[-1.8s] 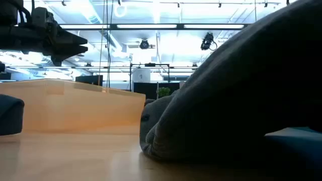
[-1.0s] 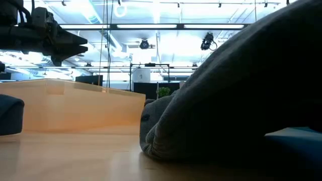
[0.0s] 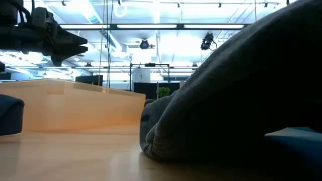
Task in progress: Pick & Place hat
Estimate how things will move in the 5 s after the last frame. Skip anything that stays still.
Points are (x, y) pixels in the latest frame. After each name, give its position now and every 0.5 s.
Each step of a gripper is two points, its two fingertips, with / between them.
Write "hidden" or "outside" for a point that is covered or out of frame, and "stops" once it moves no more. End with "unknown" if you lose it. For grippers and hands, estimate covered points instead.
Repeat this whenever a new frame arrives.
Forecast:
robot's left gripper: (88, 49)/(87, 43) (88, 49)/(87, 43) (88, 49)/(87, 43) (88, 49)/(87, 43) (88, 49)/(87, 43) (88, 49)/(87, 43) (88, 49)/(87, 43) (87, 38)/(87, 31) (87, 33)/(85, 25) (80, 12)/(80, 4) (100, 19)/(103, 13)
robot's right gripper: (264, 31)/(256, 37) (264, 31)/(256, 37) (264, 31)/(256, 37) (264, 31)/(256, 37) (264, 31)/(256, 37) (264, 31)/(256, 37) (264, 30)/(256, 37) (260, 31)/(254, 39) (246, 50)/(247, 54) (235, 47)/(237, 52) (226, 86)/(231, 88)

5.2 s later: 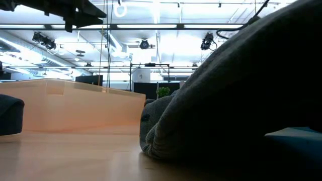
robot's left gripper: (104, 22)/(107, 17) (105, 24)/(108, 18) (105, 24)/(108, 18) (105, 24)/(108, 18) (105, 23)/(108, 18) (106, 23)/(109, 16) (106, 23)/(109, 16) (106, 22)/(109, 15) (109, 26)/(112, 20) (126, 67)/(130, 65) (119, 99)/(123, 99)
robot's right gripper: (223, 95)/(227, 96) (226, 103)/(227, 103) (225, 51)/(225, 51) (286, 25)/(286, 25) outside (321, 77)/(320, 77) outside (251, 32)/(251, 33) (244, 38)/(245, 38) (240, 38)/(243, 39) (240, 38)/(243, 39)

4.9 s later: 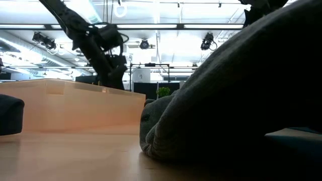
dark gray cloth: (167, 108) (167, 108) (154, 100) (168, 63) (169, 65) (172, 67) (183, 70) (220, 52) (279, 20) hidden hidden
robot's left gripper: (120, 95)/(125, 95) (121, 106)/(126, 106) (132, 95)/(133, 95) (154, 67)/(155, 66) (155, 64)/(156, 64) (156, 65)/(158, 64) (155, 67)/(159, 66) (153, 68)/(157, 67) (151, 70)/(155, 70) stops
robot's right gripper: (240, 38)/(243, 39) (240, 38)/(243, 39) (233, 36)/(236, 37) (192, 43)/(197, 42) (178, 52)/(188, 50) (187, 58)/(188, 57) (194, 63)/(194, 63) (221, 33)/(221, 33) (305, 6)/(305, 6) outside outside

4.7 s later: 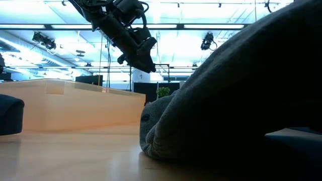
large dark gray cloth: (247, 96) (247, 96) (247, 96) (247, 96) (247, 96) (243, 98) (240, 89) (247, 59) (254, 29) (286, 7) (311, 37)
robot's left gripper: (150, 71)/(155, 70) (150, 71)/(154, 70) (150, 71)/(155, 70) (163, 55)/(159, 50) (158, 59)/(156, 54) (130, 76)/(134, 75) stops
robot's right gripper: outside outside outside (263, 19)/(264, 25) (246, 4)/(246, 17) (233, 61)/(232, 75) (235, 62)/(234, 80) (271, 83)/(260, 98) (247, 62)/(246, 63) outside outside

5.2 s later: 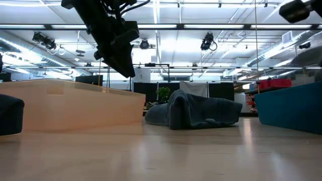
large dark gray cloth: (313, 56) (315, 59) (317, 62) stops
folded dark blue cloth: (9, 115) (9, 115) (9, 115) (9, 115) (9, 115) (9, 115) (9, 115) (11, 108) (23, 70) (35, 33) (50, 19)
robot's left gripper: (129, 76)/(133, 76) (129, 75)/(134, 75) (129, 75)/(134, 75) (129, 75)/(134, 75) (115, 47)/(116, 42) (4, 13)/outside outside outside outside outside (86, 25)/(85, 26)
robot's right gripper: outside outside (320, 56)/(312, 57) outside/(314, 31) outside (254, 20)/(245, 27) (241, 23)/(228, 30) (238, 19)/(225, 27) stops

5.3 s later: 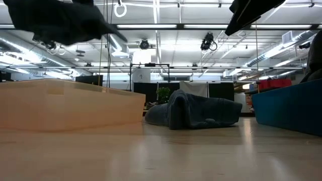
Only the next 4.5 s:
folded dark blue cloth: (59, 21) (42, 56) (53, 78) (44, 89) (61, 105) stops
crumpled blue-gray cloth: (194, 112) (194, 112) (194, 112) (194, 112) (194, 112) (194, 112) (194, 112) (194, 93) (195, 75) (195, 57)
robot's left gripper: (89, 19)/(89, 19) (72, 51)/(72, 51) (83, 72)/(82, 73) (79, 82)/(78, 82) (79, 94)/(75, 95) (102, 66)/(97, 64) (154, 48)/(160, 41) (174, 86)/(182, 81) (174, 103)/(181, 102) (183, 56)/(183, 56)
robot's right gripper: (240, 19)/(228, 29) (239, 19)/(227, 29) (239, 19)/(227, 29) (239, 19)/(227, 28) (238, 18)/(227, 28) (239, 18)/(227, 28) (256, 37)/(247, 45) (259, 41)/(254, 49) stops

